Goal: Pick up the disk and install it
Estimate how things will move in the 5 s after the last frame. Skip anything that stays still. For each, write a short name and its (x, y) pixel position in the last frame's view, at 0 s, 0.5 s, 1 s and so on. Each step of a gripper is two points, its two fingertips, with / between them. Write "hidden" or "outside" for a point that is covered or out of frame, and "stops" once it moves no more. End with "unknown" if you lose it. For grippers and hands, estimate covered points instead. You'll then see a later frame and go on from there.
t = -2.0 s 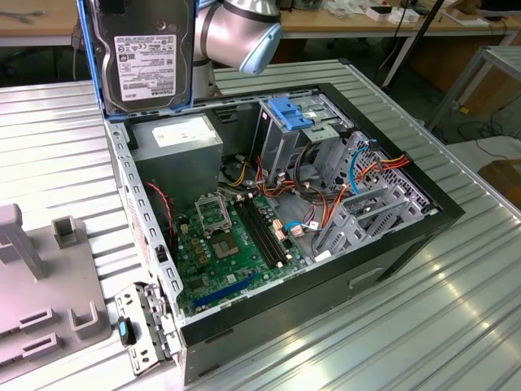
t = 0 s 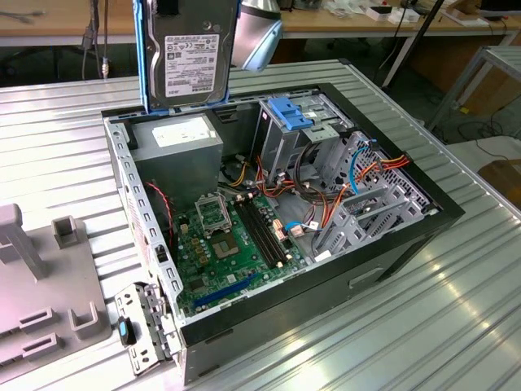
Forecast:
hard disk in blue caddy: (187, 43) (192, 44) (196, 44) (199, 46) (201, 48) (206, 52) (213, 58) (221, 63) (229, 69) (233, 73) (238, 77)
gripper: (161, 5)/(170, 16) (171, 6)/(180, 17) (171, 6)/(180, 17) (171, 6)/(180, 17) (173, 8)/(182, 20) (177, 13)/(186, 25) (181, 18)/(191, 31) (187, 24)/(197, 37) (200, 28)/(211, 41) (212, 37)/(223, 50) (222, 51)/(234, 66)

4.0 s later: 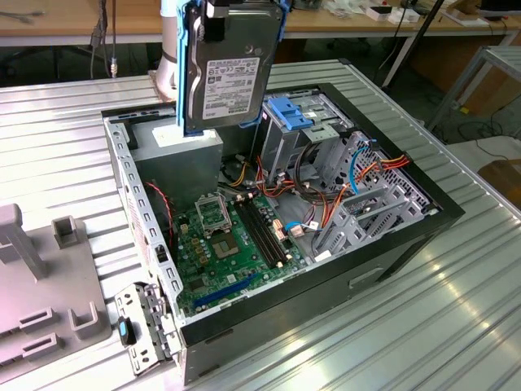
hard disk in blue caddy: (229, 69) (233, 73) (238, 77) (243, 81) (247, 85) (254, 86) (262, 85) (272, 84) (280, 84) (287, 84) (293, 85)
gripper: (200, 28)/(211, 41) (212, 37)/(223, 50) (222, 51)/(234, 66) (223, 52)/(235, 66) (223, 52)/(235, 66) (227, 52)/(239, 66) (237, 51)/(249, 65) (250, 50)/(262, 64) (261, 49)/(274, 63) (272, 49)/(285, 62) (276, 51)/(289, 65)

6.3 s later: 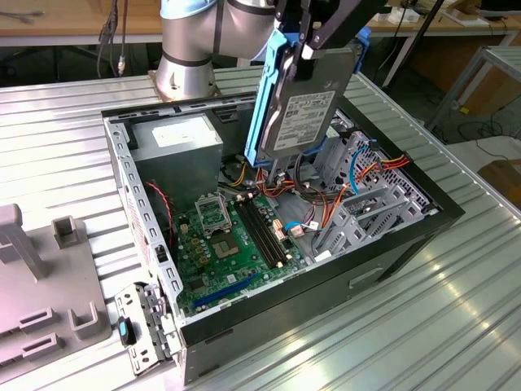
hard disk in blue caddy: (304, 97) (309, 100) (315, 101) (322, 102) (328, 105) (334, 108) (340, 112) (349, 117) (356, 117) (362, 117) (372, 119)
gripper: (287, 64)/(301, 78) (290, 68)/(305, 82) (297, 68)/(312, 82) (306, 68)/(320, 82) (313, 72)/(328, 86) (320, 75)/(336, 89) (325, 80)/(342, 95) (334, 87)/(351, 102) (344, 86)/(361, 101) (351, 86)/(368, 100) (364, 85)/(381, 99)

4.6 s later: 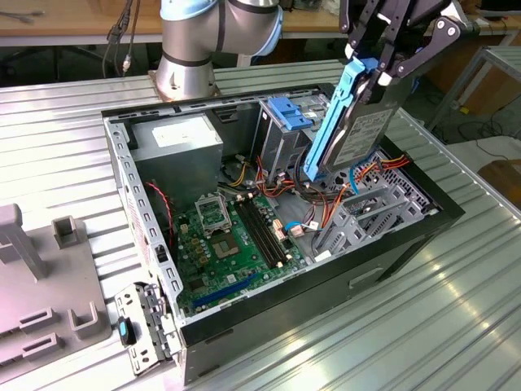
hard disk in blue caddy: (363, 116) (374, 120) (387, 132) (392, 133) (395, 135) (398, 138) (400, 140) (401, 144) (401, 149) (401, 154) (401, 159)
gripper: (352, 86)/(369, 100) (366, 86)/(384, 99) (381, 100)/(398, 115) (387, 104)/(405, 118) (393, 104)/(411, 119) (396, 108)/(413, 123) (396, 112)/(412, 126) (398, 114)/(415, 128) (400, 119)/(416, 133) (400, 125)/(416, 140) (399, 131)/(416, 146)

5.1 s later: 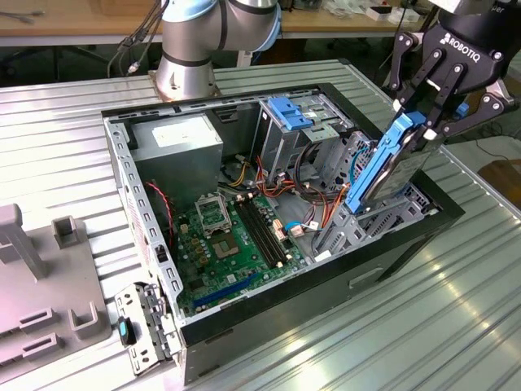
hard disk in blue caddy: (401, 160) (399, 162) (398, 164) (396, 167) (395, 170) (393, 173) (392, 176) (390, 178) stops
gripper: (399, 132)/(415, 146) (398, 134)/(414, 149) (396, 137)/(412, 152) (394, 141)/(410, 155) (393, 144)/(409, 158) (392, 147)/(407, 161) (390, 150)/(405, 164) (389, 154)/(404, 168) stops

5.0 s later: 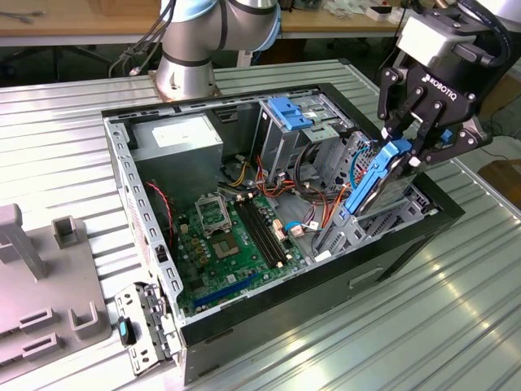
hard disk in blue caddy: (389, 180) (389, 181) (388, 182) (386, 185) (384, 188) (381, 193) (379, 197) (377, 200) (376, 202) (375, 205) (374, 206)
gripper: (388, 156)/(402, 170) (387, 156)/(402, 171) (387, 158)/(401, 172) (385, 160)/(399, 174) (383, 164)/(397, 178) (380, 171)/(393, 185) (377, 175)/(391, 189) (376, 179)/(389, 193) (372, 187)/(385, 200) (369, 189)/(384, 206) (372, 184)/(388, 201)

